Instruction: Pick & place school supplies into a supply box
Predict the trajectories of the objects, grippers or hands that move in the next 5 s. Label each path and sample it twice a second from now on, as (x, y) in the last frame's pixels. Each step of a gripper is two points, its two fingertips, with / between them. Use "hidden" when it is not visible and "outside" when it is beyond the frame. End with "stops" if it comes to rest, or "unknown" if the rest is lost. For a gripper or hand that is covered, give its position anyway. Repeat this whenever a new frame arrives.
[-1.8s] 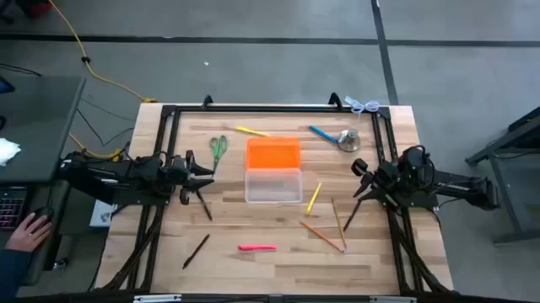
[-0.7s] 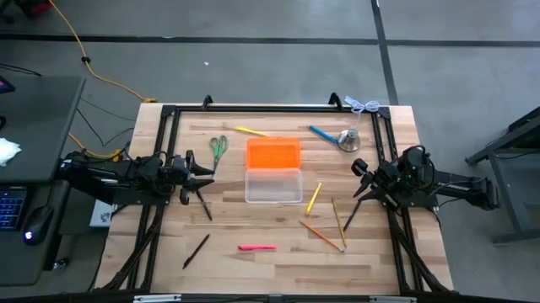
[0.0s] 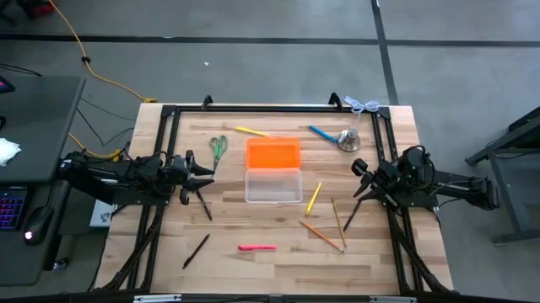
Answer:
robot's right gripper: (357, 199)/(355, 197) (357, 199)/(355, 196) (348, 184)/(347, 181) (346, 174)/(345, 171) (346, 166)/(346, 164) (346, 165)/(345, 163) (340, 157)/(340, 156) (328, 146)/(328, 144) (314, 126)/(315, 124) (316, 121)/(316, 120) (318, 128)/(318, 126)

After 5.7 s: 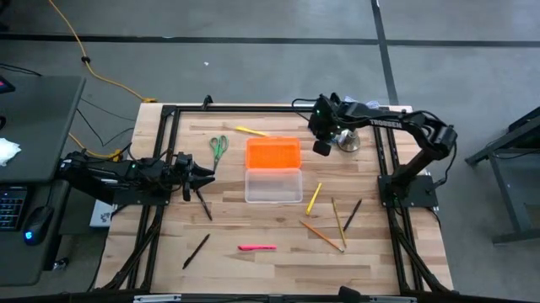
blue marker: hidden hidden (323, 134) (323, 134) (323, 134) (323, 134) (323, 134) (321, 133) (319, 133) (315, 133) (306, 127)
robot's right gripper: (316, 138)/(316, 136) (317, 137)/(318, 134) (320, 138)/(321, 133) (322, 140)/(324, 135) (322, 139)/(324, 134) (322, 141)/(324, 136) (323, 139)/(325, 135) (322, 138)/(323, 137) (321, 137)/(322, 137) (314, 137)/(314, 137) (306, 130)/(306, 130)

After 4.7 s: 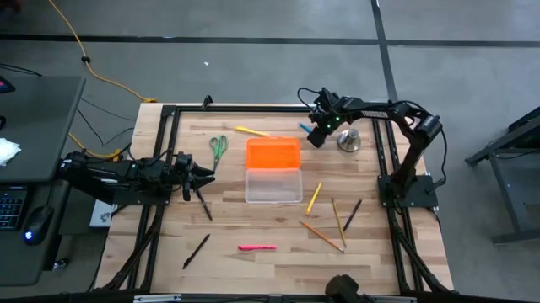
blue marker: (312, 133) (302, 121) (298, 114) (301, 123) (303, 137) (295, 132) (285, 122) (273, 127) (266, 129) (267, 132) (266, 136)
robot's right gripper: (312, 137)/(312, 136) (302, 123)/(302, 123) (298, 116)/(297, 115) (306, 132)/(305, 132) (308, 145)/(307, 145) (303, 143)/(302, 143) (287, 130)/(286, 129) (272, 134)/(272, 133) (268, 129)/(268, 128) (269, 133)/(269, 132) (269, 135)/(269, 134)

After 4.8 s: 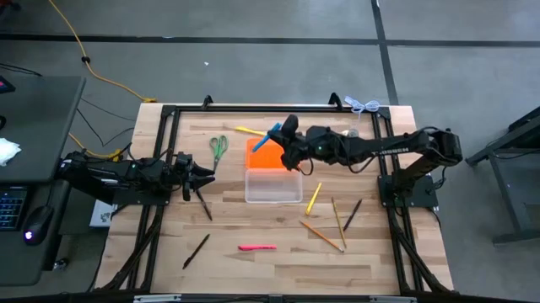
blue marker: (266, 138) (266, 133) (259, 147) (262, 173) (278, 183) (280, 167) (278, 166) (275, 170) (271, 174) (273, 177) (276, 179)
robot's right gripper: (269, 135)/(269, 135) (268, 133)/(268, 132) (263, 148)/(263, 147) (266, 176)/(265, 175) (281, 188)/(280, 187) (284, 173)/(282, 172) (281, 172)/(280, 171) (271, 173)/(270, 172) (273, 177)/(273, 176) (273, 183)/(273, 181) (277, 183)/(277, 182)

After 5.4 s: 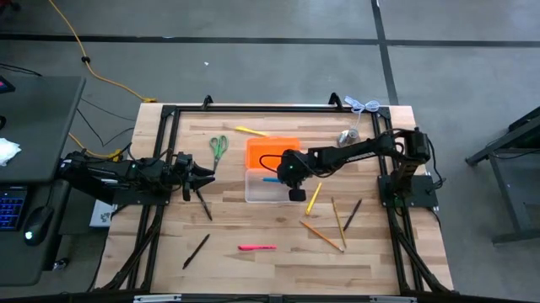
robot's right gripper: (281, 183)/(281, 182) (284, 183)/(284, 182) (284, 184)/(284, 183) (284, 185)/(284, 184) (284, 186)/(284, 184) (283, 186)/(282, 181) (268, 176)/(267, 171) (266, 173)/(265, 168) (285, 184)/(283, 180) (312, 193)/(309, 189) (321, 195)/(317, 192)

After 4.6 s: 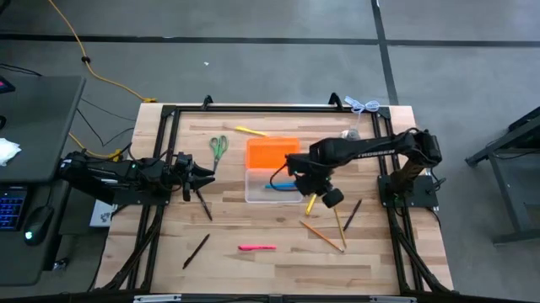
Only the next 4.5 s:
robot's right gripper: (316, 194)/(313, 190) (320, 194)/(317, 191) (318, 195)/(315, 192) (317, 197)/(314, 194) (315, 198)/(313, 195) (315, 198)/(313, 196) (314, 197)/(313, 197) (317, 195)/(316, 195) (328, 196)/(328, 196) (329, 197)/(329, 197)

